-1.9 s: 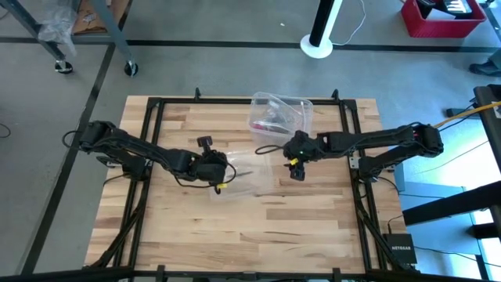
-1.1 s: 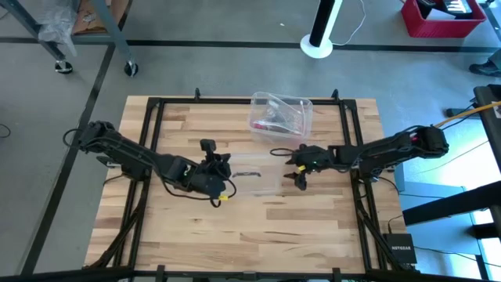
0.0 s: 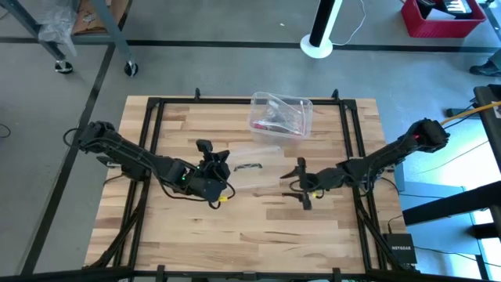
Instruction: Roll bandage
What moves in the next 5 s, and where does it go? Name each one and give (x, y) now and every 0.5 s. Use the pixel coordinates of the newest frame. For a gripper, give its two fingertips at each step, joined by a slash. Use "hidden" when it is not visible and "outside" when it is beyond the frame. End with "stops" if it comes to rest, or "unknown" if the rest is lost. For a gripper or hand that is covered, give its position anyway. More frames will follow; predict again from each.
clear lid with black handle: (250, 168) (243, 170) (236, 172) (235, 172) (236, 172) (236, 172) (235, 172) (236, 168) (241, 157) (246, 145) (258, 121)
robot's left gripper: (229, 151)/(229, 151) (237, 173)/(237, 173) (248, 193)/(248, 193) (239, 178)/(241, 187) (218, 164)/(222, 173) (200, 177)/(207, 183) (202, 188)/(210, 190) (207, 179)/(214, 182) (208, 180)/(215, 184) (205, 182)/(211, 189) (217, 152)/(222, 163)
robot's right gripper: (282, 194)/(281, 179) (276, 182)/(277, 169) (281, 184)/(281, 170) (282, 190)/(282, 176) (271, 184)/(269, 171) (266, 166)/(267, 154) (260, 167)/(263, 157) (259, 180)/(261, 170) (258, 188)/(259, 179) (259, 185)/(259, 183) (277, 145)/(278, 144)

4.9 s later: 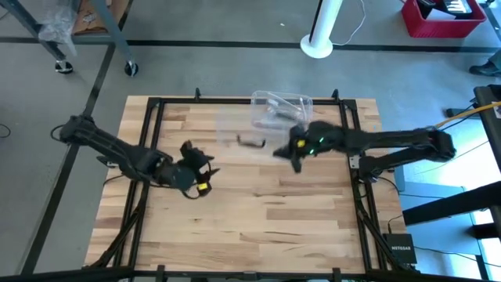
clear lid with black handle: (250, 136) (276, 104) (284, 104) (287, 106) (291, 106) (294, 106) (288, 109) (283, 111) (281, 115) stops
robot's left gripper: (214, 161)/(219, 171) (223, 127)/(228, 137) (240, 117)/(244, 127) (263, 105)/(267, 114) (258, 105)/(261, 112) (256, 106)/(260, 114) (254, 101)/(258, 109) (245, 107)/(249, 115) (236, 103)/(241, 110) (252, 110)/(256, 118) (253, 112)/(256, 120)
robot's right gripper: (271, 158)/(272, 157) (293, 120)/(293, 120) (302, 119)/(304, 118) (304, 120)/(308, 118) (307, 117)/(312, 114) (319, 115)/(326, 111) (314, 118)/(321, 114) (309, 120)/(315, 117) (307, 129)/(313, 125) (308, 128)/(313, 123) (312, 119)/(318, 113)

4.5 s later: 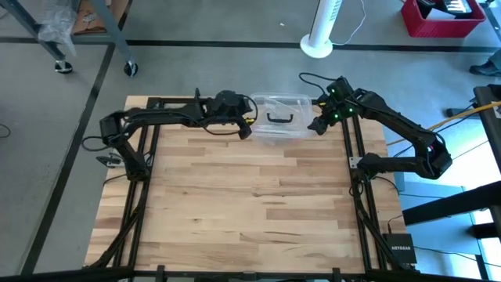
robot's left gripper: (252, 110)/(256, 118) (253, 112)/(256, 120) (244, 110)/(248, 118) (248, 109)/(252, 117) (247, 112)/(251, 120) (246, 103)/(250, 112) (235, 137)/(236, 142) (214, 149)/(214, 150) (207, 157)/(207, 158) (198, 155)/(198, 156) (195, 157)/(195, 157)
robot's right gripper: (308, 128)/(313, 123) (312, 119)/(318, 113) (300, 110)/(304, 104) (292, 123)/(296, 115) (291, 124)/(296, 116) (288, 113)/(292, 106) (293, 139)/(294, 135) (305, 151)/(305, 150) (312, 158)/(312, 157) (309, 157)/(309, 157) (308, 159)/(308, 158)

